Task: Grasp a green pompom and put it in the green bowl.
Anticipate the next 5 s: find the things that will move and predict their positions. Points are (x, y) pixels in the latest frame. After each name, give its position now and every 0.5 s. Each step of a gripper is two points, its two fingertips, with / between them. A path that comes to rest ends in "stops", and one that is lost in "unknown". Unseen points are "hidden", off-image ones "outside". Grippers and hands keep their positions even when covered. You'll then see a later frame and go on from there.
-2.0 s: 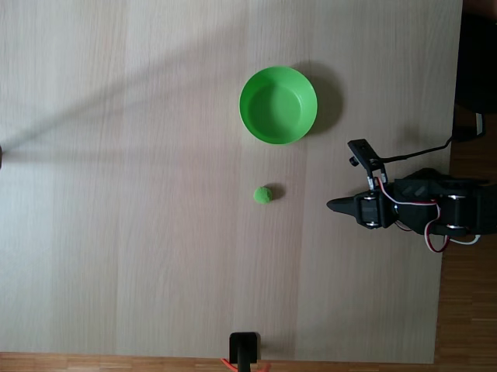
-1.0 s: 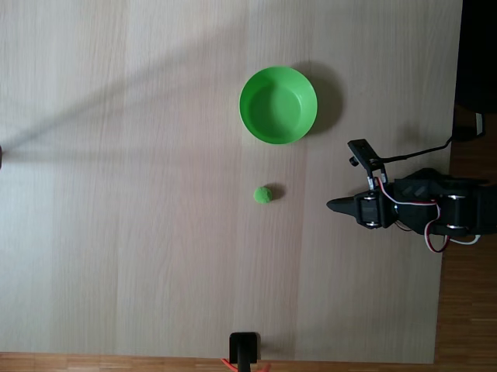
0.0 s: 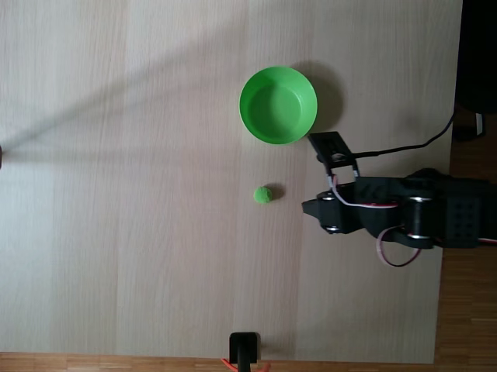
gripper: (302, 202)/(302, 202) (272, 201)/(272, 201) (271, 200)/(246, 205) (276, 182)/(250, 183) (273, 189)/(246, 191) (274, 189)/(248, 191) (275, 189)/(249, 191) (275, 189)/(249, 192) (275, 189)/(256, 191) (275, 189)/(260, 191) (269, 189)/(263, 190)

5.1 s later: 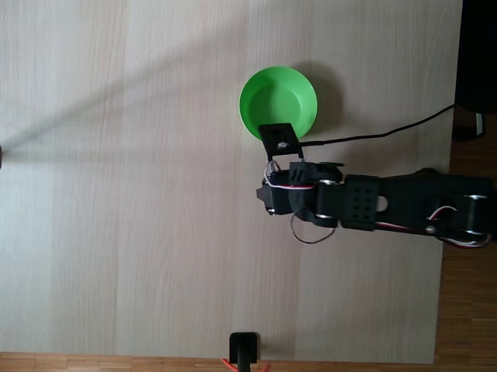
green pompom: hidden hidden (291, 113) (270, 114) (257, 114) stops
gripper: (267, 189)/(261, 189) (282, 129)/(276, 128) (295, 104)/(278, 99) (295, 122)/(283, 119) (317, 176)/(317, 176) (327, 187)/(327, 187) (327, 196)/(327, 196) stops

